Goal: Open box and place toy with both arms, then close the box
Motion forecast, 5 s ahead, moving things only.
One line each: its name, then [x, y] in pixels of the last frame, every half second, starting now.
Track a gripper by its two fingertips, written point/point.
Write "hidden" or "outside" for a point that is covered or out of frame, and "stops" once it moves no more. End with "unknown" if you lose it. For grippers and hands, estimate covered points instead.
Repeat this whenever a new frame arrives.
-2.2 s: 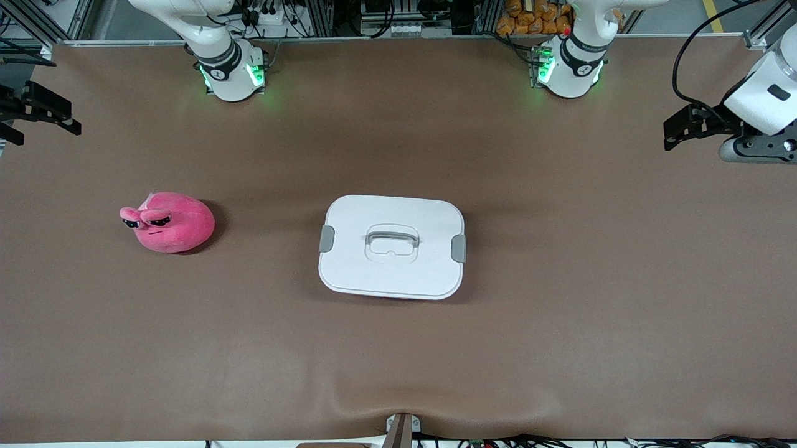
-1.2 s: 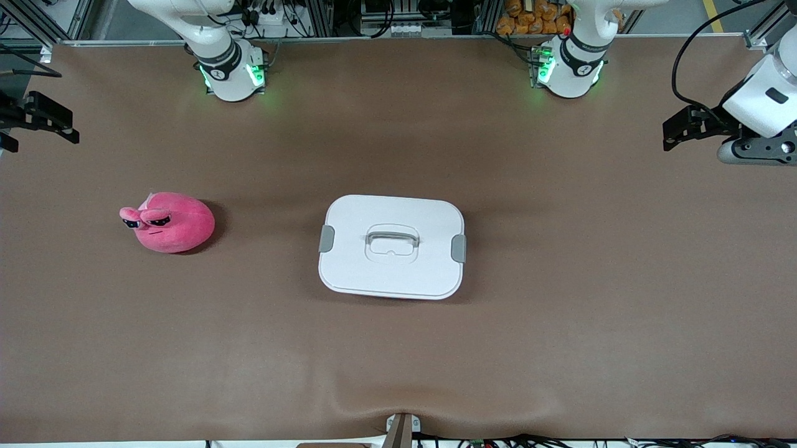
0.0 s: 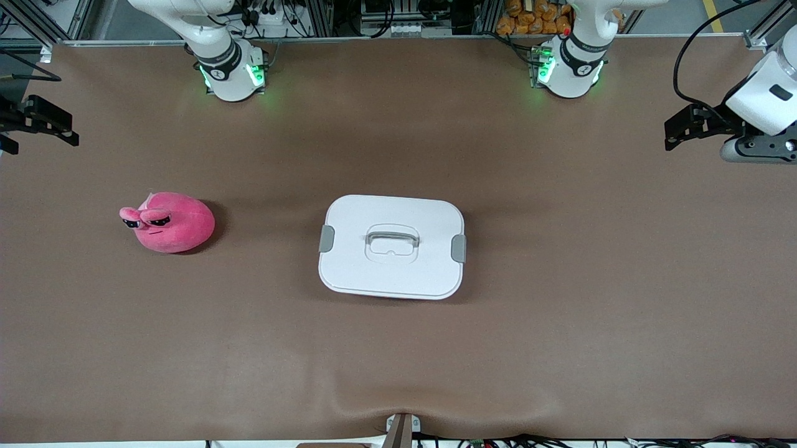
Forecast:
robot's left gripper: [672, 152]/[729, 153] [655, 154]/[708, 158] [631, 174]/[679, 167] [559, 198]/[602, 181] [495, 228]/[524, 198] [436, 243]/[449, 206] [412, 243]/[415, 206] [396, 235]/[402, 201] [398, 236]/[404, 206] [399, 234]/[403, 209] [402, 225]/[402, 222]

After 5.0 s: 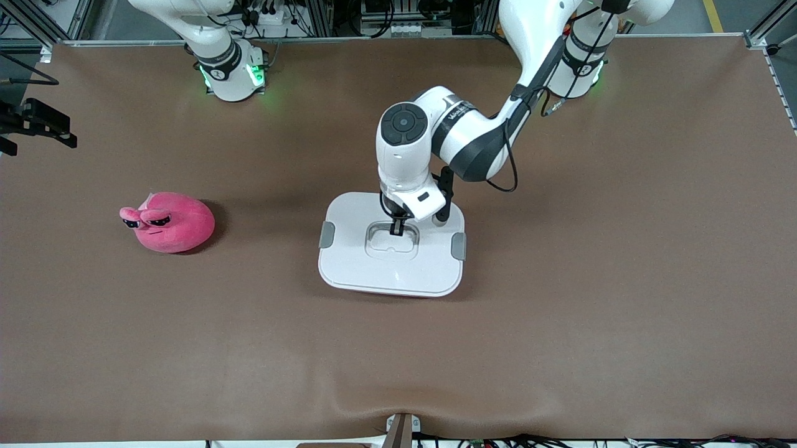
white lid with grey handle: [392, 244] [397, 249] [403, 256] [398, 252] [404, 245] [433, 239] [479, 236] [527, 233] [564, 227] [586, 220] [618, 232]
robot's left gripper: [402, 225]/[402, 222] [407, 231]/[407, 229] [410, 235]/[410, 233] [404, 229]/[404, 227] [409, 217]/[408, 214] [439, 214]/[439, 211] [497, 219]/[497, 217] [546, 212]/[546, 209] [588, 214]/[589, 211] [608, 202]/[608, 199] [639, 213]/[639, 210]
robot's right gripper: [18, 150]/[73, 143] [18, 149]/[74, 142] [18, 149]/[74, 142] [19, 149]/[74, 142] [28, 157]/[81, 149] [57, 182]/[105, 175] [80, 203]/[123, 190] [94, 217]/[127, 190] [115, 231]/[136, 198] [137, 242]/[147, 206] [146, 236]/[153, 200]

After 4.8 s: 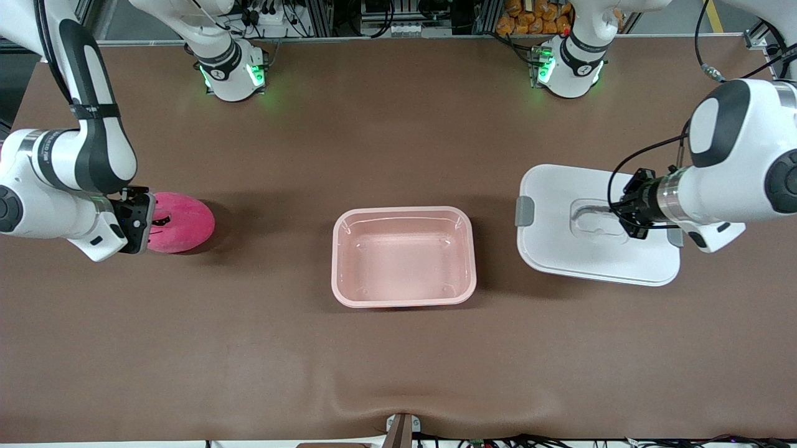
white lid with grey handle: [599, 225] [643, 240] stops
pink plush toy: [171, 223] [171, 223] [172, 224] [173, 226] [184, 212] [195, 212] [229, 212] [271, 214] [313, 218] [350, 226] [369, 236]
robot's left gripper: [618, 207]/[619, 204] [660, 220]/[660, 217] [650, 222]/[650, 220] stops
robot's right gripper: [144, 238]/[151, 202] [156, 235]/[162, 201] [161, 225]/[162, 215] [158, 221]/[159, 217] [161, 207]/[162, 203] [173, 207]/[175, 203] [210, 205]/[214, 202] [247, 208]/[251, 205] [294, 212]/[298, 211] [335, 219]/[339, 220] [351, 231]/[355, 232]

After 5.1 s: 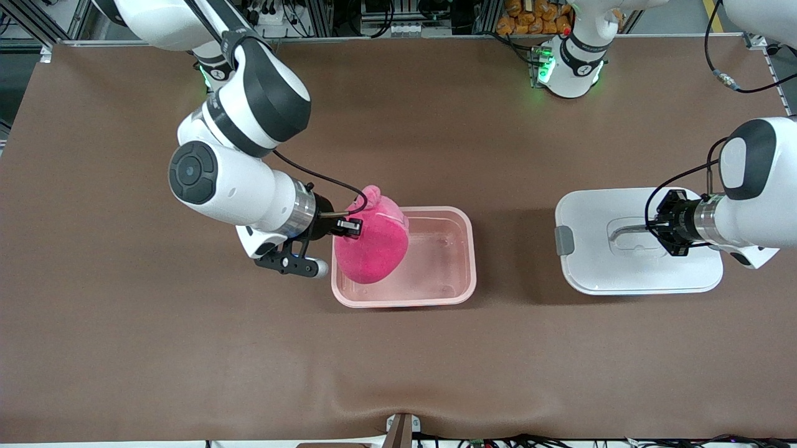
pink plush toy: [371, 238] [370, 250] [375, 256] [381, 262] [392, 263] [407, 263] [418, 263] [422, 264] [417, 264] stops
robot's right gripper: [352, 233]/[356, 234] [353, 247]/[357, 248] [357, 252]/[361, 253] [371, 261]/[375, 261] [389, 266]/[393, 266] [413, 267]/[416, 268] [431, 264]/[435, 265] [437, 266]/[441, 267] [424, 265]/[448, 270] [417, 265]/[450, 272] [419, 266]/[451, 276]

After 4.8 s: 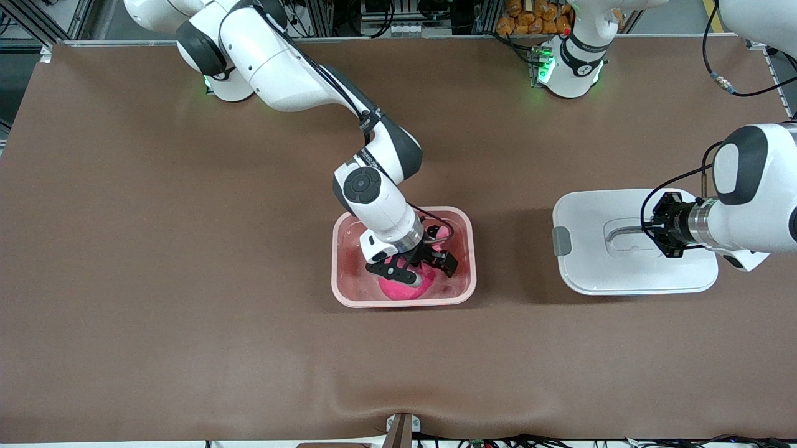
white lid with grey handle: [635, 241] [635, 241] [638, 245] [621, 251] [600, 251] [552, 238] [500, 231] [459, 236] [419, 240] [406, 241] [405, 246]
robot's left gripper: [650, 224]/[650, 222] [650, 224]/[650, 222] [652, 226]/[652, 224] [634, 230]/[634, 228] [618, 230]/[617, 228] [568, 212]/[568, 209] [497, 209]/[497, 206] [433, 223]/[433, 221] [420, 222]/[420, 220] stops
robot's right gripper: [418, 266]/[450, 274] [424, 265]/[454, 278] [441, 260]/[468, 276] [442, 254]/[468, 272] [407, 245]/[438, 265] [332, 250]/[369, 264] [247, 249]/[288, 257] [184, 237]/[226, 242] [120, 208]/[167, 209] [77, 175]/[131, 173] [60, 151]/[113, 148]

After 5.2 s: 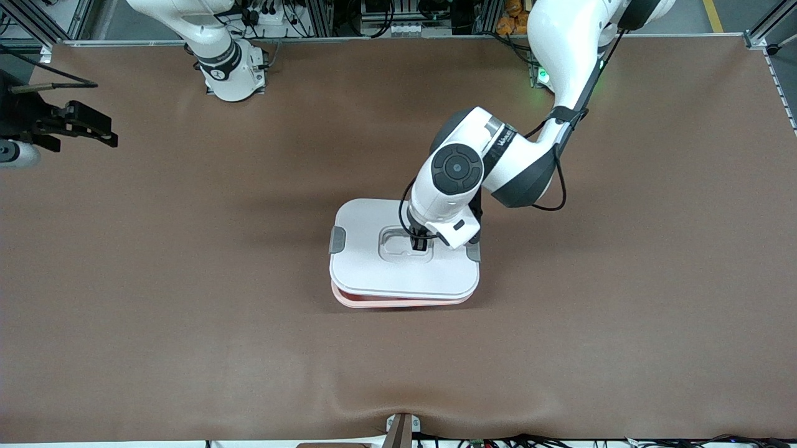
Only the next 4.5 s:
white lid with grey handle: [405, 250] [403, 251] [406, 255] [408, 257] [409, 259] [410, 261] [409, 266] stops
robot's left gripper: [416, 229]/[416, 227] [412, 233]/[412, 231] [417, 238]/[418, 236] [417, 238]/[417, 235] [419, 240]/[419, 237] [419, 244]/[419, 241] [418, 249]/[418, 247] stops
robot's right gripper: [61, 146]/[114, 141] [72, 133]/[124, 129] [45, 136]/[99, 130] [42, 142]/[97, 135] stops

